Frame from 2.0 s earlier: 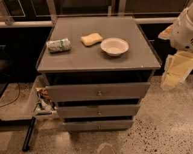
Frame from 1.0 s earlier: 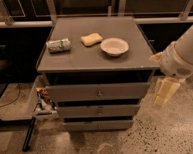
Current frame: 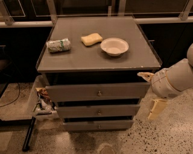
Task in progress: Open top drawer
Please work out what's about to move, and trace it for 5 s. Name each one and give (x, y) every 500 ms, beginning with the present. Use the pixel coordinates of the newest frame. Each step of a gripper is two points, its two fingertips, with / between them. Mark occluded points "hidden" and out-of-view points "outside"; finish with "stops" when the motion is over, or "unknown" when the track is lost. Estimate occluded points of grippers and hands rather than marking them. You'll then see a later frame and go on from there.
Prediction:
gray wooden drawer: (97, 78) (97, 78) (97, 78) (97, 78) (97, 78) (97, 78) (97, 78) (97, 78) (97, 78) (97, 79) (98, 82)
robot gripper: (138, 74)/(150, 119) (135, 74)/(147, 118) (131, 75)/(141, 115) (129, 75)/(137, 113) (129, 75)/(136, 111) (128, 75)/(135, 110) (127, 76)/(132, 109) (125, 76)/(129, 109) (122, 79)/(126, 105) (122, 82)/(124, 99) (123, 86)/(124, 96)

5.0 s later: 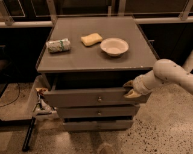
gray wooden drawer: (98, 82) (98, 82) (98, 82) (98, 83) (98, 83) (98, 87) (98, 94) (98, 95) stops
robot gripper: (123, 86)/(124, 96) (123, 86)/(124, 97) (123, 86)/(125, 99) (125, 86)/(127, 104) (128, 85)/(131, 112) (130, 92)/(132, 110) (132, 101)/(134, 112) (133, 99)/(136, 116) (133, 91)/(141, 123) (139, 95)/(147, 129) (144, 104)/(149, 130)

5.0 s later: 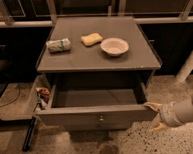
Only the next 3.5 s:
gray wooden drawer: (98, 96) (98, 102) (99, 105) stops
robot gripper: (144, 104)/(149, 130) (146, 112)/(148, 125) (148, 117)/(150, 125) (148, 117)/(150, 125) (148, 117)/(150, 125) (147, 105)/(154, 132) (145, 92)/(159, 138) (142, 85)/(157, 132)

